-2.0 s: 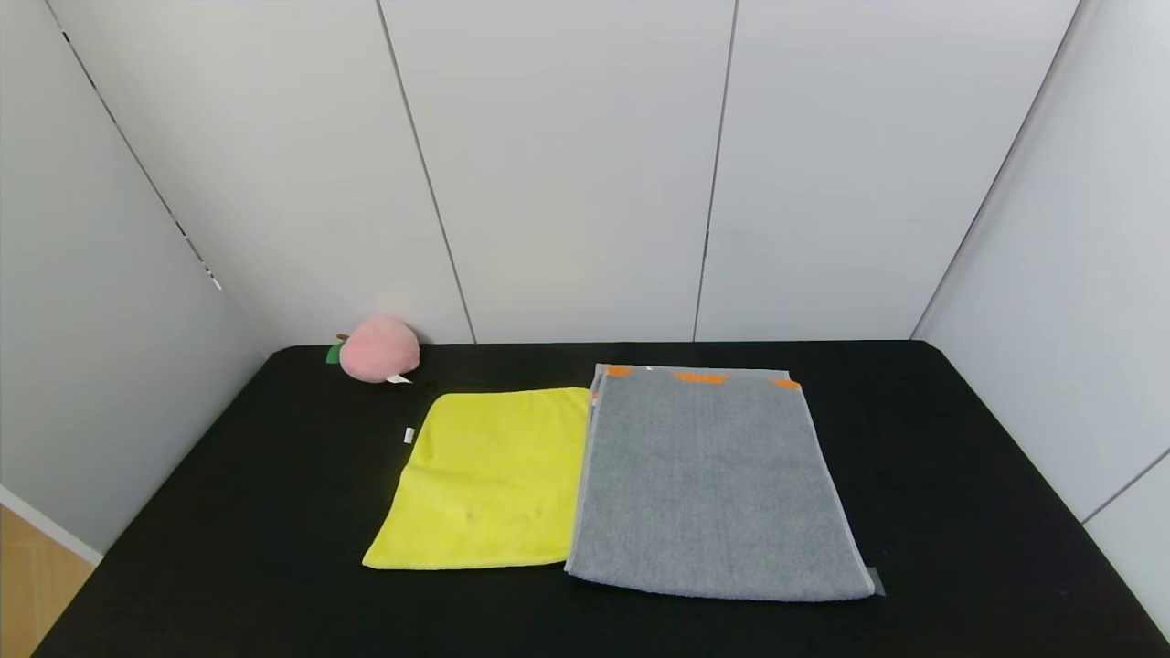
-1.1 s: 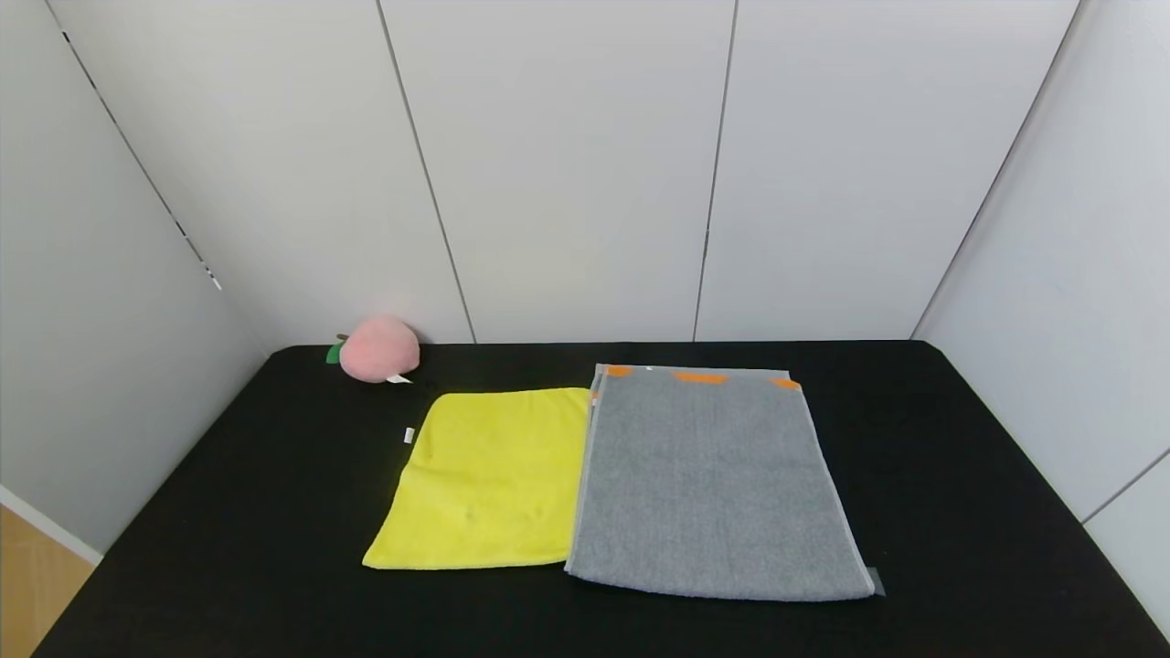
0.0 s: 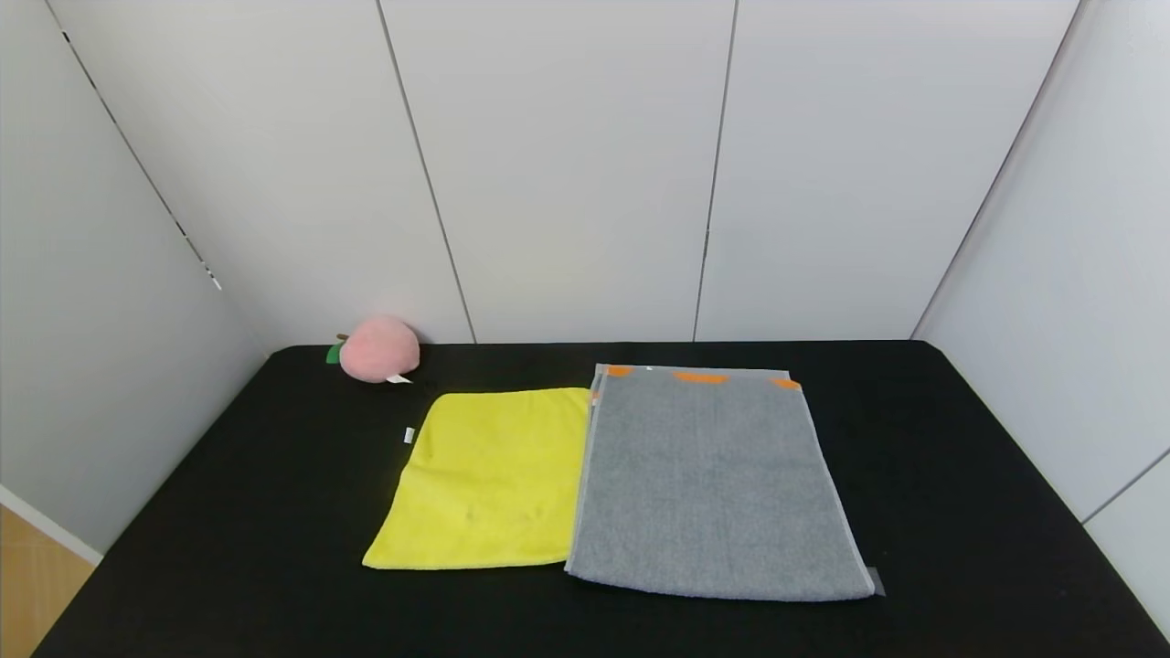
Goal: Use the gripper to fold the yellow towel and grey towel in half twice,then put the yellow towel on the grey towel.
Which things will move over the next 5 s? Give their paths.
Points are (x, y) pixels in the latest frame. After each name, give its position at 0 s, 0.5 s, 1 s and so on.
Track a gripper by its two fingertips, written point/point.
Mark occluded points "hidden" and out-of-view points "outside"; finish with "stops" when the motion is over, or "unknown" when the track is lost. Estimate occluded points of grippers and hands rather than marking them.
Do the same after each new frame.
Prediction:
robot's left gripper: outside outside outside outside/(94, 544) (199, 357)/(307, 387) (387, 366)/(482, 380) (474, 420)/(559, 436) (514, 467)/(593, 482) (532, 499)/(607, 515) (545, 519)/(617, 536) (555, 534)/(628, 555)
robot's right gripper: outside outside/(1024, 491) outside outside outside (1019, 388)/(1121, 406) (959, 420)/(1049, 439) (920, 431)/(1003, 449) (905, 449)/(986, 466) stops

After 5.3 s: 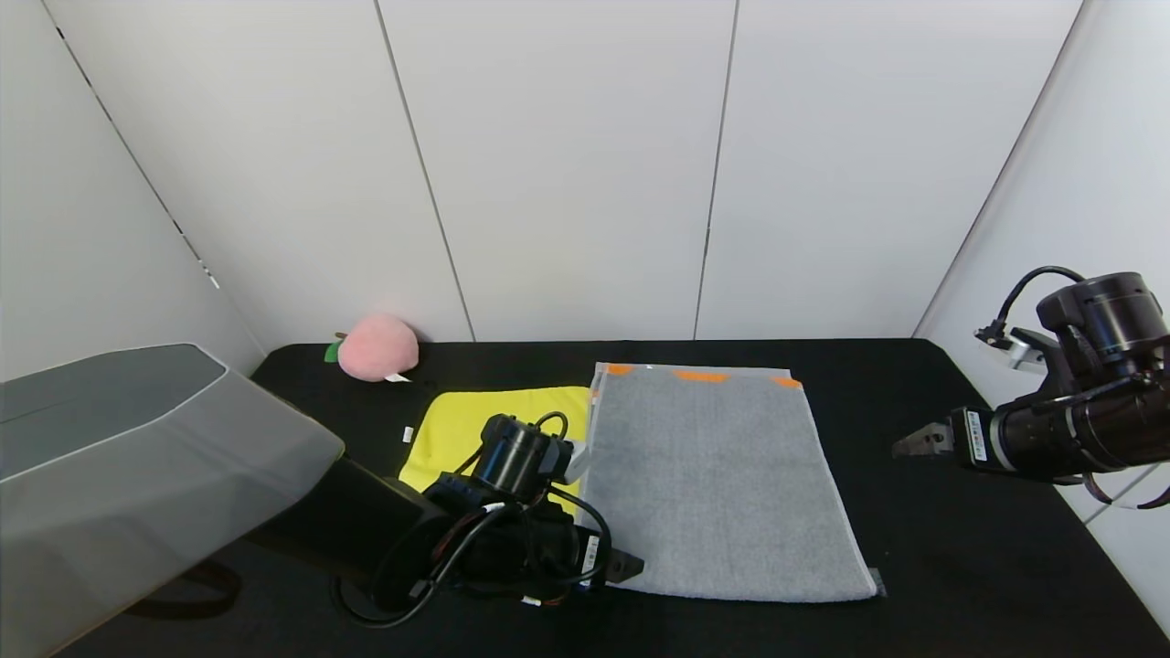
robot's left gripper: (563, 542)/(636, 564) (573, 551)/(646, 576) (579, 554)/(652, 577) (587, 548)/(636, 562) (607, 556)/(612, 558) stops
robot's right gripper: (901, 454)/(981, 470) (900, 455)/(981, 471) (900, 456)/(981, 472) (900, 457)/(981, 472) (900, 457)/(981, 473) (887, 469)/(967, 483) (839, 524)/(916, 531) (826, 547)/(903, 552) (813, 565)/(890, 567) (806, 578)/(882, 578) (799, 581)/(876, 583)

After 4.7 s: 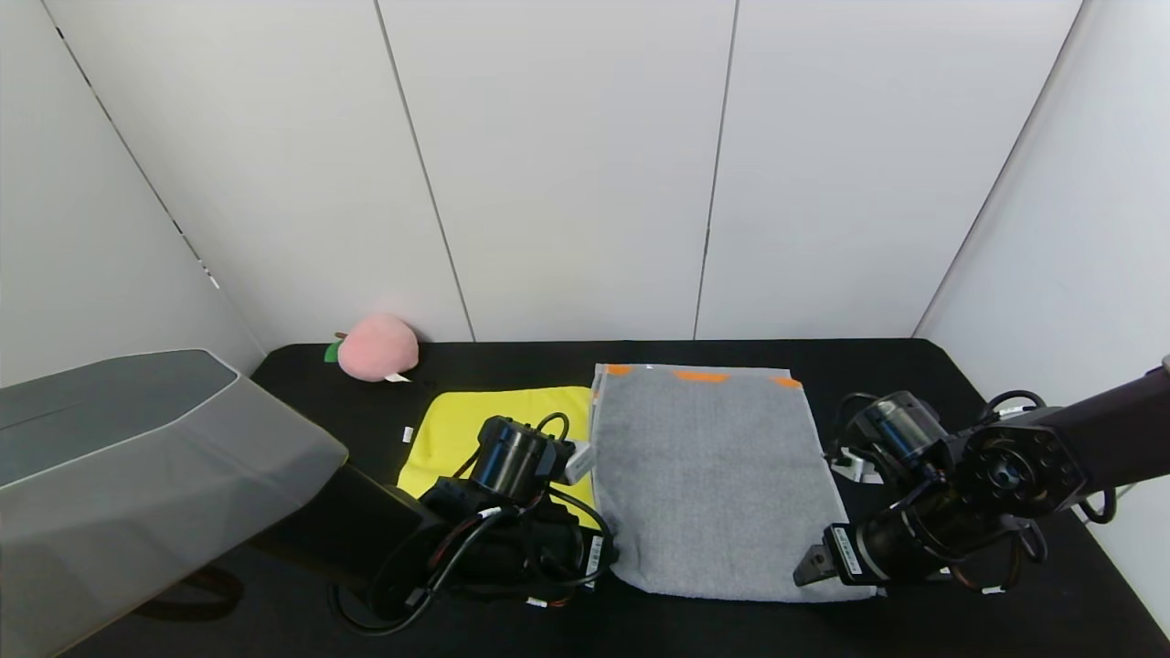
grey towel: (715, 483) (715, 483) (715, 483) (713, 483) (711, 483) (712, 481) (713, 476) (716, 475) (721, 478) (731, 497) (736, 514)
robot's left gripper: (607, 554)/(612, 555) (606, 553)/(611, 554) (606, 553)/(611, 554) (606, 553)/(611, 555) (606, 553)/(611, 554) (606, 550)/(610, 551) (605, 535)/(610, 536) (605, 518)/(610, 519) (595, 515)/(600, 517) (578, 524)/(584, 526) (565, 523)/(571, 526)
robot's right gripper: (803, 581)/(879, 581) (794, 581)/(872, 583) (791, 580)/(872, 584) (809, 581)/(852, 584) (827, 582)/(833, 583) (831, 577)/(837, 578) (833, 561)/(838, 561) (845, 544)/(851, 544) (866, 549)/(872, 549) (908, 576)/(914, 576) (918, 598)/(924, 598)

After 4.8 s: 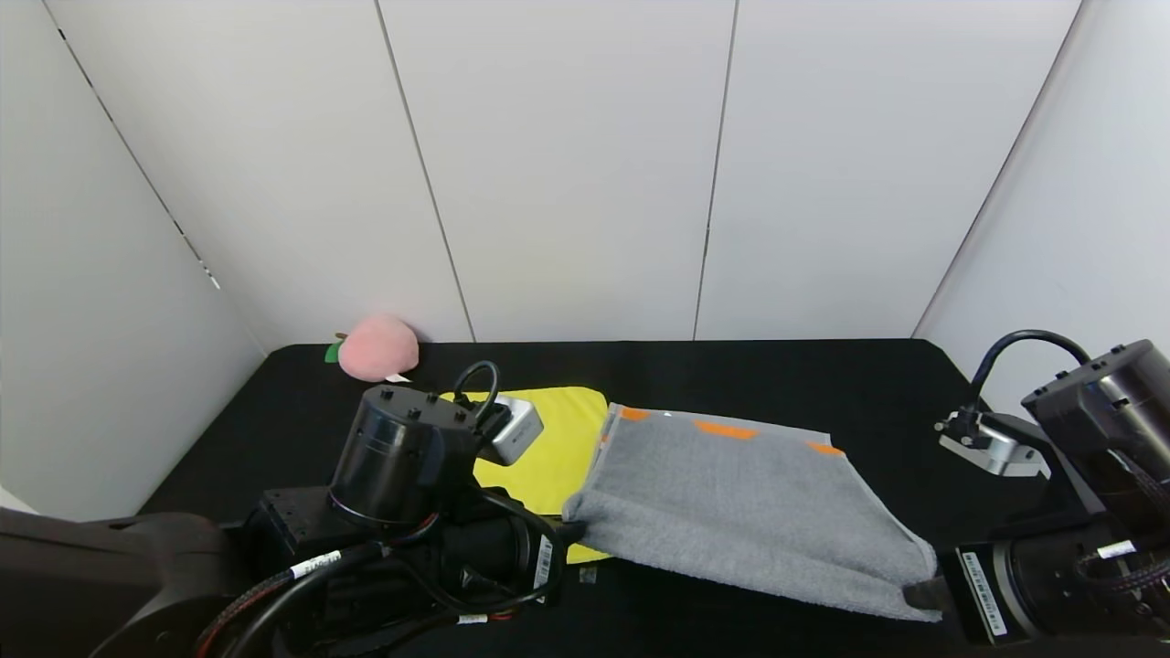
grey towel: (737, 514) (735, 514) (735, 501) (735, 488) (735, 485) stops
robot's left gripper: (564, 522)/(569, 524) (568, 523)/(574, 525) (595, 491)/(601, 492) (598, 471)/(603, 472) (598, 472)/(603, 473) (615, 423)/(620, 424) (615, 424)/(620, 425) (614, 414)/(619, 415) (617, 406)/(621, 407) (611, 424)/(616, 425) (614, 428)/(621, 430)
robot's right gripper: (921, 595)/(928, 595) (914, 597)/(920, 597) (899, 542)/(905, 543) (881, 523)/(887, 524) (879, 524)/(885, 525) (872, 485)/(877, 486) (872, 485)/(878, 485) (868, 466)/(874, 467) (866, 455)/(871, 456) (857, 463)/(862, 464) (856, 468)/(866, 470)

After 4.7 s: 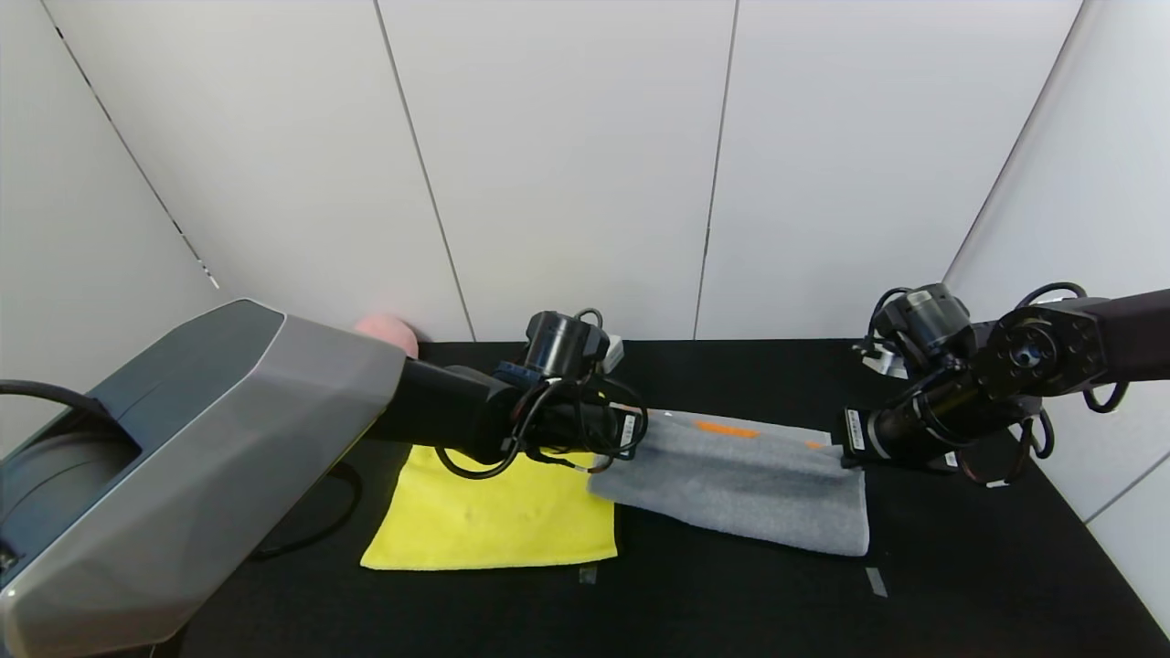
robot's left gripper: (614, 426)/(618, 427) (605, 425)/(633, 432) (584, 407)/(635, 418) (571, 392)/(633, 404) (540, 419)/(608, 428) (541, 449)/(608, 450) (533, 438)/(601, 439) (528, 430)/(597, 430) stops
robot's right gripper: (856, 466)/(862, 467) (844, 461)/(878, 467) (835, 440)/(895, 453) (841, 415)/(914, 431) (849, 426)/(930, 444) (842, 459)/(924, 479) (815, 484)/(893, 503) (804, 493)/(880, 511) (800, 498)/(874, 515) (795, 502)/(869, 519) (800, 507)/(864, 522)

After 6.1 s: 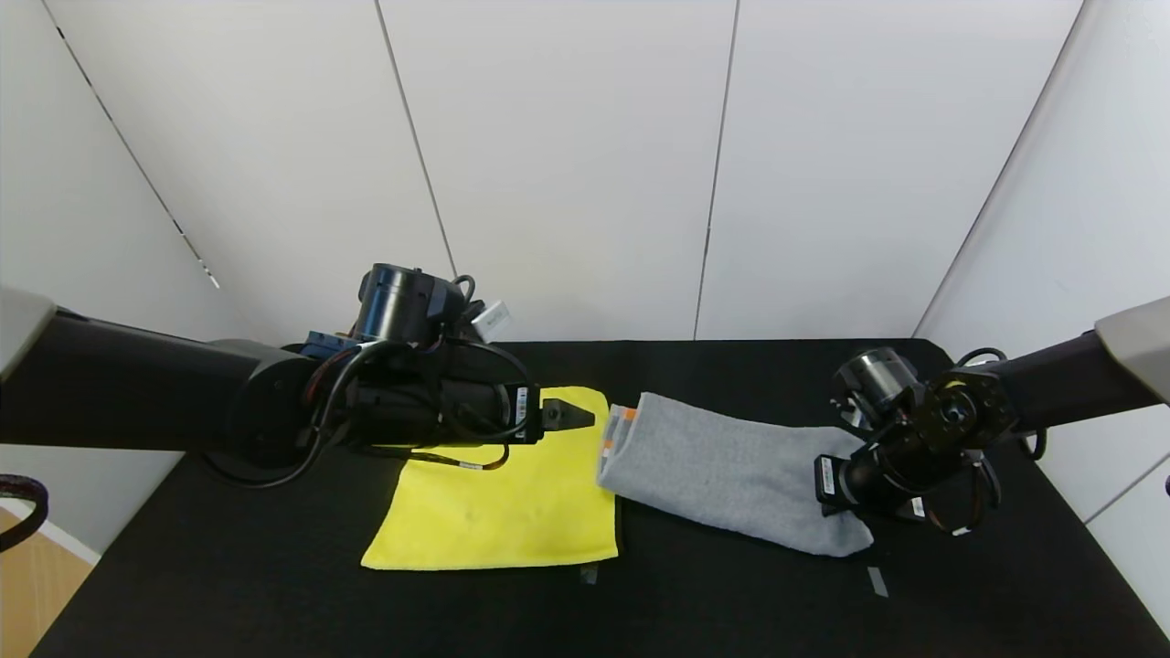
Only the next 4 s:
grey towel: (737, 473) (751, 470) (777, 472) (796, 471) (784, 470) (767, 468) (753, 464) (745, 465) (737, 466)
robot's right gripper: (835, 513)/(840, 515) (853, 497)/(858, 498) (885, 488)/(890, 490) (906, 483)/(912, 485) (880, 471)/(885, 472) (819, 461)/(825, 462) (798, 461)/(803, 463) (778, 466)/(784, 466) (756, 474)/(761, 475)

